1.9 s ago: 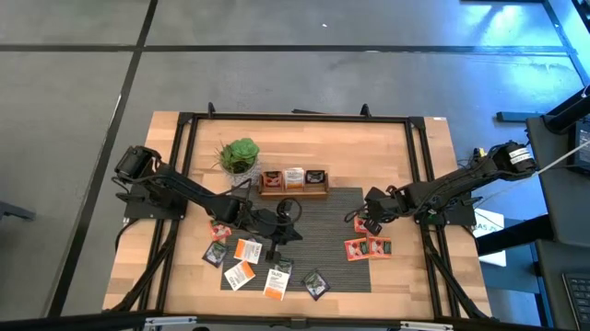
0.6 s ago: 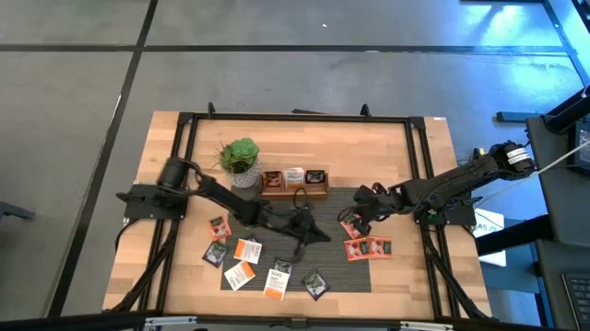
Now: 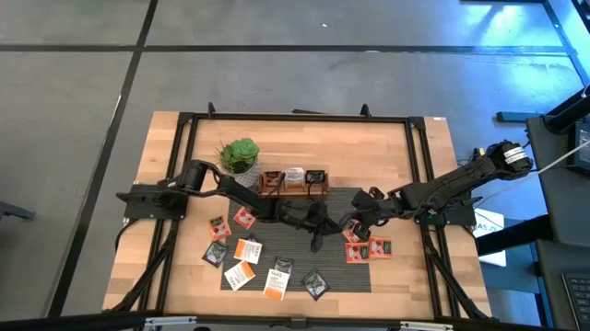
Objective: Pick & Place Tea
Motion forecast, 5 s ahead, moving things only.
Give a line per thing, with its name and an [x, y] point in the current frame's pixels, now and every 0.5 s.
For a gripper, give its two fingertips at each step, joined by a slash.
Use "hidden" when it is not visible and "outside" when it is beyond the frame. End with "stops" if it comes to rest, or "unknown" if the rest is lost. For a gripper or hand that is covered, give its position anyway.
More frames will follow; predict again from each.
red tea packet: [354, 231] [353, 231] [351, 231] [348, 232] [346, 232] stops
robot's left gripper: [343, 231]/[343, 232] [341, 228]/[342, 236] [337, 219]/[340, 226] [335, 219]/[338, 227] [337, 224]/[340, 231] [336, 228]/[338, 236] [335, 235]/[335, 236] stops
robot's right gripper: [351, 217]/[351, 217] [350, 217]/[350, 217] [346, 218]/[346, 218] [343, 220]/[343, 220] [341, 222]/[341, 222] [345, 225]/[346, 223] [346, 229]/[348, 221] [347, 229]/[351, 222] [348, 228]/[353, 221] [348, 236]/[352, 231] [349, 234]/[350, 233]

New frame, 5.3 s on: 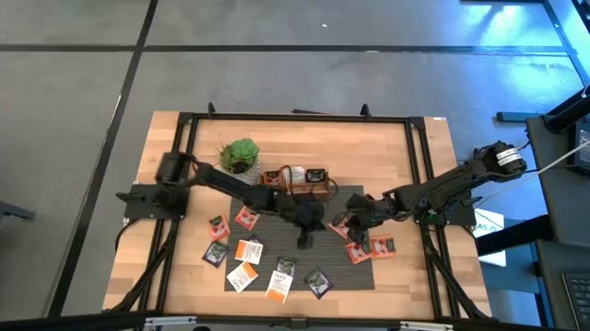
red tea packet: [341, 227] [318, 216] [311, 216] [303, 220] [298, 221] [294, 222] [290, 204] [277, 182] stops
robot's left gripper: [324, 230]/[324, 231] [298, 213]/[299, 218] [298, 216]/[298, 225] [299, 211]/[300, 217] [298, 219]/[298, 220] [297, 220]/[297, 220] [293, 205]/[293, 205] [280, 180]/[280, 180] [277, 176]/[277, 176] [276, 169]/[277, 173] [296, 184]/[297, 190]
robot's right gripper: [345, 226]/[345, 226] [323, 216]/[323, 215] [315, 216]/[315, 215] [309, 220]/[309, 220] [300, 224]/[300, 224] [300, 224]/[300, 223] [317, 222]/[318, 213] [319, 222]/[321, 212] [320, 222]/[321, 212] [320, 222]/[321, 212] [337, 227]/[338, 218]

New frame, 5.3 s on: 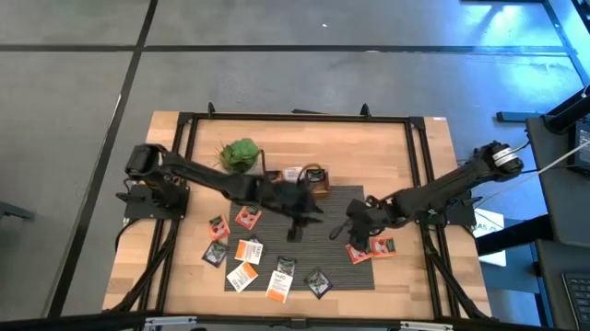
red tea packet: [360, 250] [360, 250] [360, 251] [360, 252] [361, 253] [362, 253] [362, 253] [362, 253] [359, 249] [341, 235] [325, 229]
robot's left gripper: [324, 214]/[323, 222] [341, 245]/[339, 252] [352, 253]/[350, 260] [349, 254]/[348, 260] [354, 255]/[352, 262] [352, 250]/[351, 257] [351, 251]/[350, 257] [351, 251]/[350, 257] [347, 233]/[346, 239] [327, 207]/[326, 214] [315, 221]/[314, 228]
robot's right gripper: [349, 234]/[352, 225] [360, 251]/[365, 244] [363, 249]/[369, 243] [362, 251]/[369, 246] [369, 252]/[376, 248] [366, 253]/[374, 249] [364, 255]/[371, 251] [368, 252]/[369, 252] [367, 248]/[367, 248] [353, 231]/[353, 231] [327, 225]/[327, 225]

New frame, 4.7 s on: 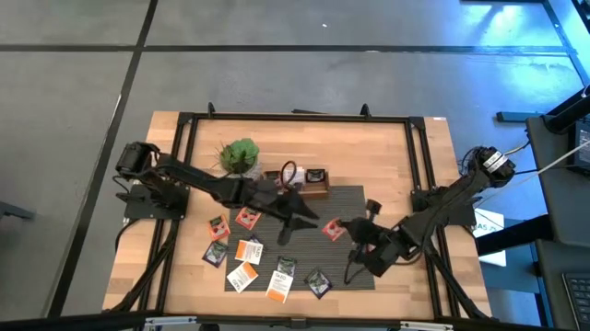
red tea packet: [335, 229] [318, 230] [315, 228] [313, 226] [297, 211] [274, 188] [274, 188] [275, 192] [276, 197] stops
robot's left gripper: [319, 219]/[318, 226] [314, 216]/[314, 222] [314, 216]/[314, 223] [314, 219]/[314, 220] [308, 214]/[308, 214] [271, 182]/[271, 182] [272, 183]/[272, 183] [274, 184]/[274, 184] [272, 194]/[272, 194] stops
robot's right gripper: [343, 224]/[343, 224] [326, 223]/[326, 223] [321, 222]/[321, 222] [320, 222]/[320, 222] [325, 224]/[326, 215] [329, 214]/[331, 204] [326, 209]/[329, 199] [315, 211]/[318, 201] [294, 200]/[296, 190] [287, 205]/[288, 195] [285, 200]/[285, 199]

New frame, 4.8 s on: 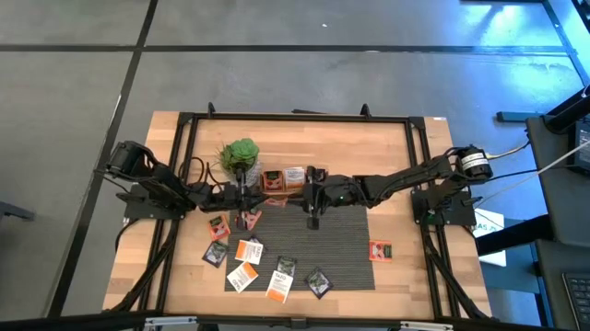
red tea packet: [276, 201] [277, 200] [277, 197] [278, 186] [275, 181] stops
robot's left gripper: [270, 197]/[270, 197] [270, 197]/[270, 197] [270, 197]/[270, 201] [257, 204]/[257, 214] [248, 230]/[245, 239] [248, 234]/[245, 242] [249, 233]/[245, 242] [264, 232]/[262, 241] [287, 234]/[285, 243] [300, 240]/[297, 249] [322, 246]/[319, 254]
robot's right gripper: [286, 202]/[286, 198] [285, 199]/[285, 199] [285, 190]/[285, 190] [284, 185]/[284, 185] [280, 179]/[280, 179] [279, 178]/[279, 177] [280, 176]/[281, 171] [309, 214]/[308, 209] [335, 232]/[336, 227] [366, 241]/[369, 236] [376, 253]/[386, 245]

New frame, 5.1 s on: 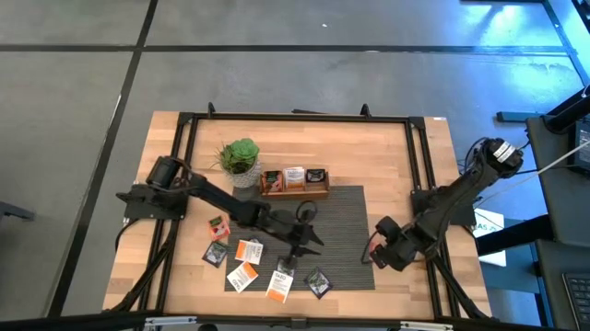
red tea packet: [380, 251] [380, 251] [381, 250] [364, 243] [348, 237] [334, 229] [322, 221] [313, 216] [312, 216] [311, 222] [308, 235]
robot's left gripper: [324, 246]/[321, 254] [328, 241]/[326, 249] [328, 241]/[325, 249] [326, 241]/[323, 249] [315, 227]/[314, 235] [309, 210]/[311, 215] [310, 210]/[312, 215] [310, 207]/[312, 212] [311, 209]/[311, 210] [311, 211]/[311, 211] [309, 231]/[309, 231]
robot's right gripper: [377, 255]/[387, 247] [381, 256]/[394, 251] [388, 253]/[395, 251] [393, 247]/[394, 246] [356, 232]/[356, 232] [333, 223]/[333, 222] [320, 215]/[320, 214] [315, 211]/[315, 210] [315, 211]/[315, 211] [319, 216]/[320, 210] [319, 222]/[320, 209]

